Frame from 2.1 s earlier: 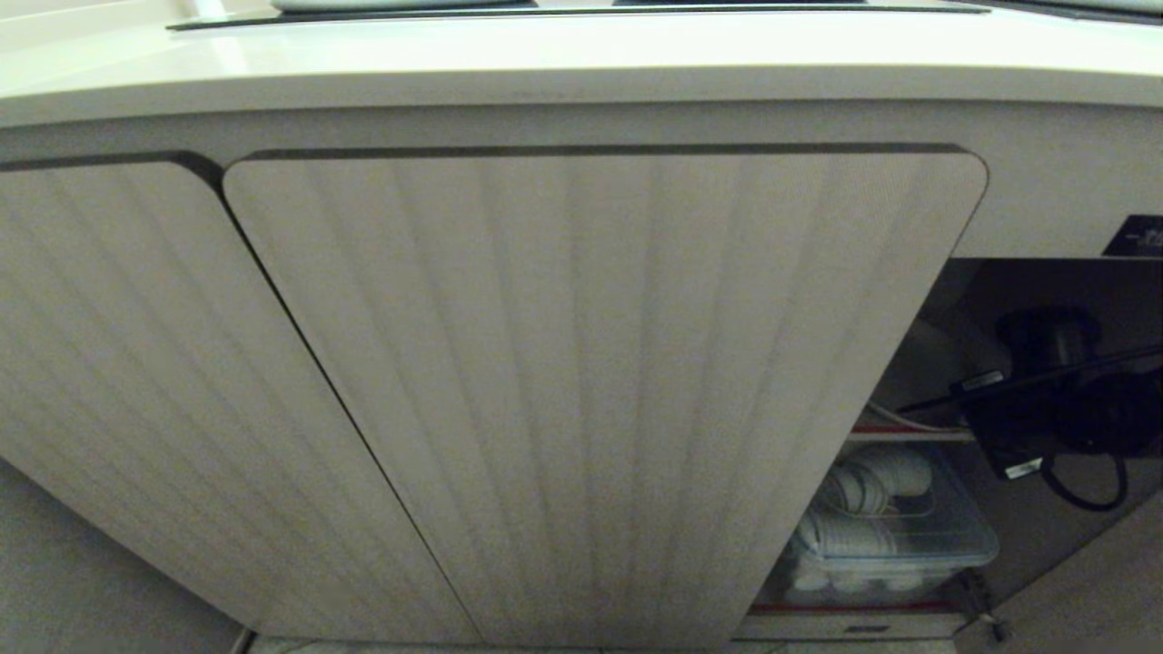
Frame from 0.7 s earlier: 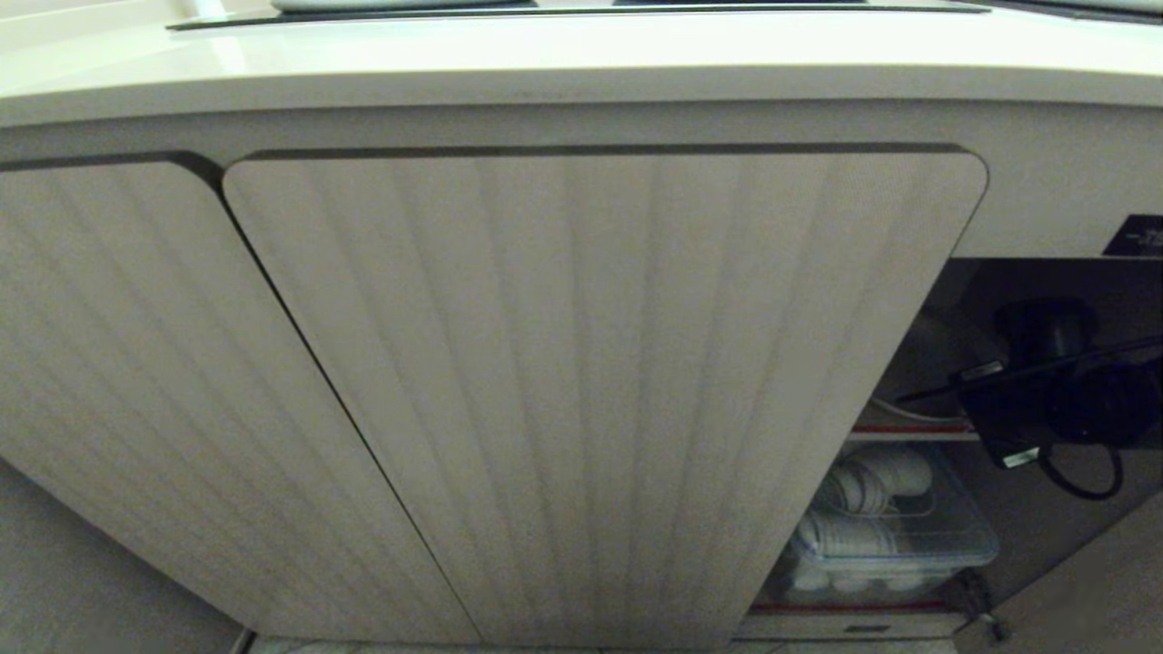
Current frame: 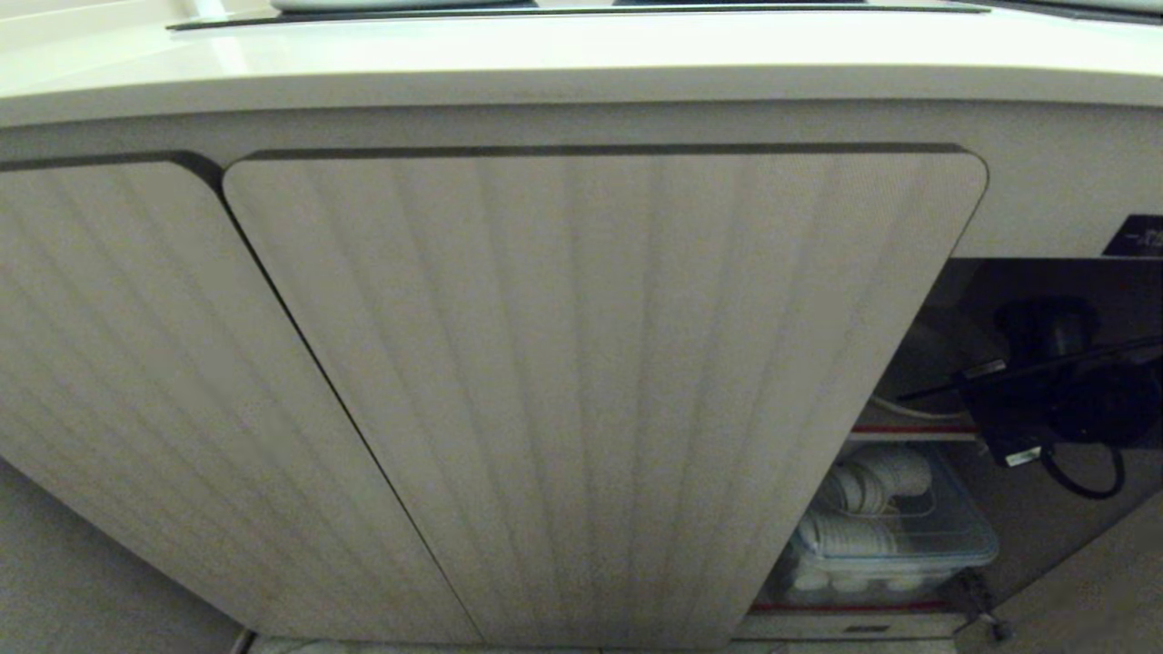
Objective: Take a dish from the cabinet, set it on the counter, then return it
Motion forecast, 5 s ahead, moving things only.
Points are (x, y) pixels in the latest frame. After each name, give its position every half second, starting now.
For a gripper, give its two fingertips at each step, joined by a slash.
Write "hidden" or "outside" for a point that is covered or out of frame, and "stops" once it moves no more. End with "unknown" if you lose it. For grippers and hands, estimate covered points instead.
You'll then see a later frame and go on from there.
robot's right gripper: (954, 394)/(983, 443) (951, 385)/(989, 450) (952, 382)/(995, 453) (955, 376)/(1006, 447) (955, 375)/(1013, 444) (960, 366)/(1024, 431) (966, 370)/(1040, 432) (978, 370)/(1062, 425) (982, 365)/(1077, 408) stops

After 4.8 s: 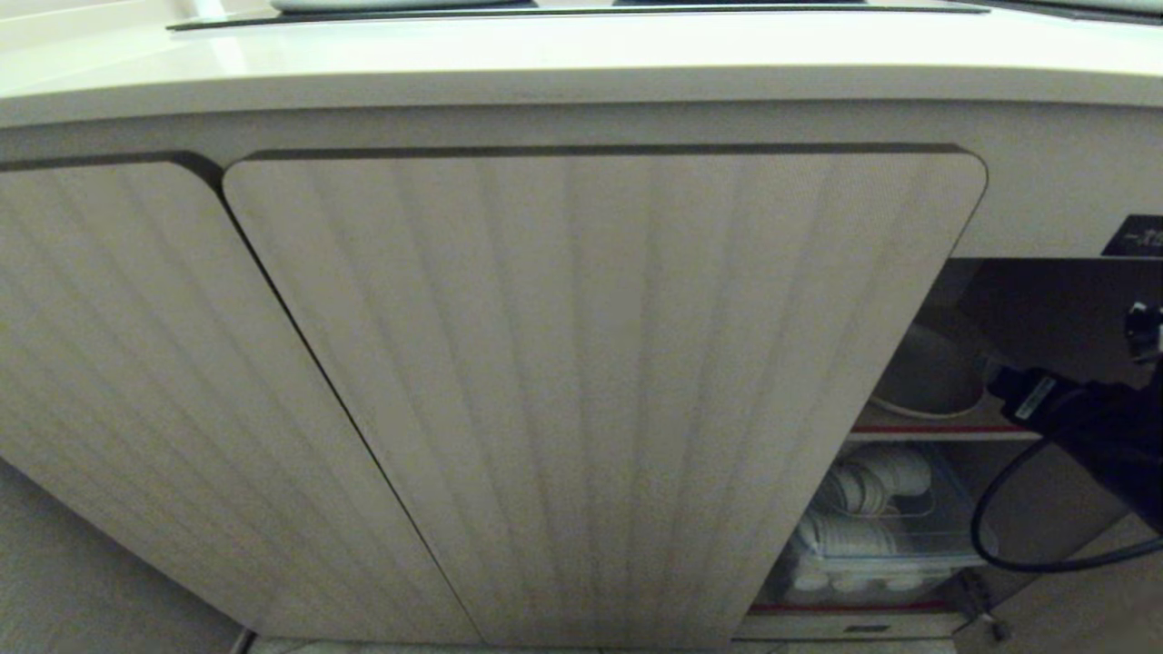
robot's right gripper: (977, 366)/(1076, 403) (975, 374)/(1075, 409) (979, 378)/(1082, 413) (1013, 383)/(1068, 402) (1046, 407)/(1050, 408) (1057, 458)/(1061, 459) (1108, 505)/(1112, 506) (1158, 587)/outside outside outside outside

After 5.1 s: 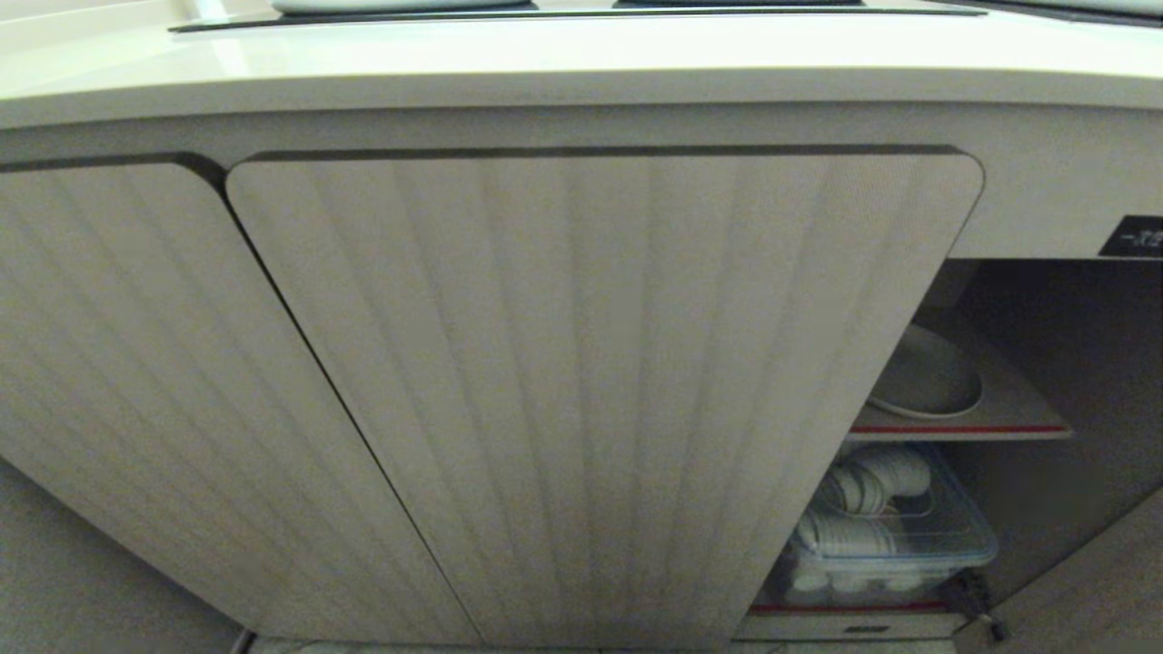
round white plate: (919, 372) (919, 372) (919, 372) (919, 372) (919, 372) (880, 332) (848, 297) (830, 278) stops
beige ribbed cabinet door: (1119, 607) (1119, 607) (1119, 607) (1119, 607) (1119, 607) (1109, 569) (1098, 516) (1090, 481) stops

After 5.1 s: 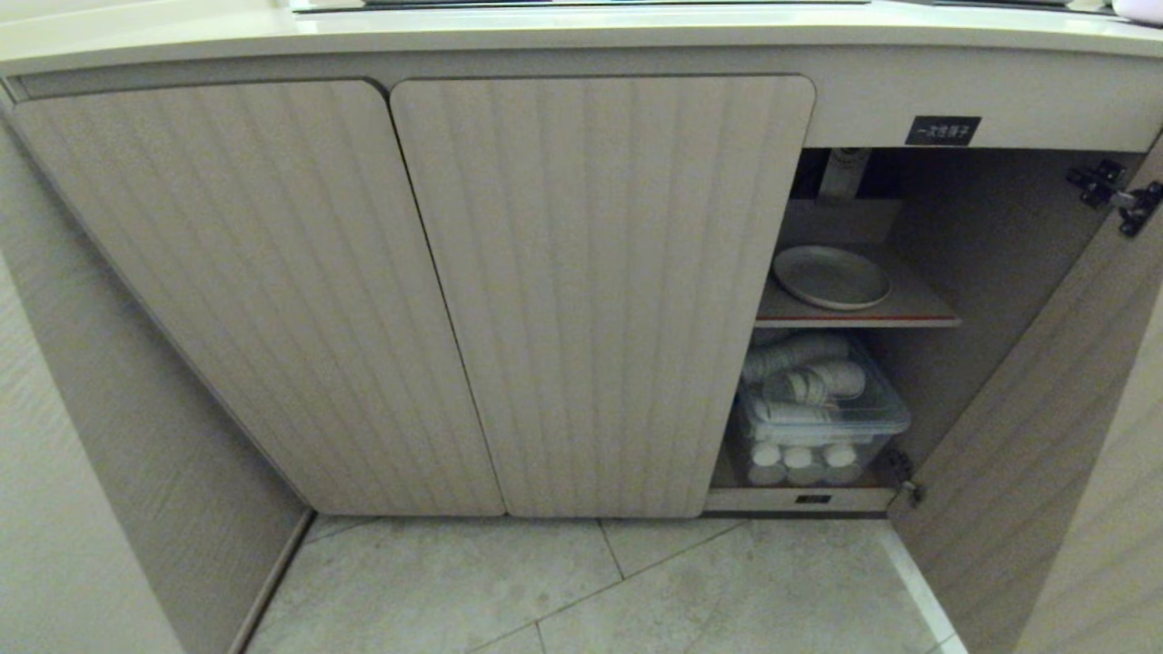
round white plate: (830, 278) (830, 278) (830, 278) (826, 279) (814, 280) (762, 280) (741, 280) (739, 278) (716, 266) (669, 247) (672, 245)
beige ribbed cabinet door: (1090, 481) (1090, 481) (1090, 481) (1087, 478) (1081, 472) (1053, 442) (1032, 427) (1029, 424) (1001, 395) (946, 341) (950, 338)

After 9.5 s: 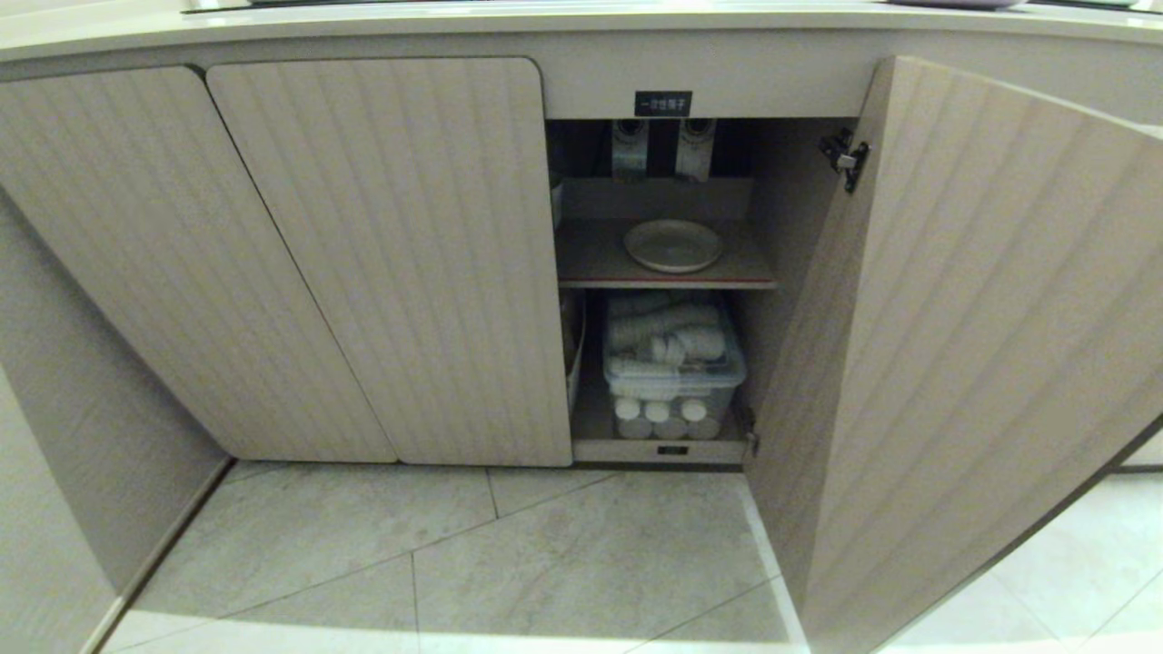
beige ribbed cabinet door: (950, 338) (948, 337) (944, 336) (937, 334) (930, 332) (909, 330) (872, 328) (812, 327) (767, 307) (727, 282) (703, 265)
robot's right gripper: outside outside outside (1131, 300)/(1133, 301) (1088, 299)/(1089, 300) (1013, 279)/(1015, 280) (933, 259)/(934, 260) (860, 231)/(861, 233) (798, 229)/(799, 231) (757, 219)/(759, 220) (762, 241)/(763, 242)

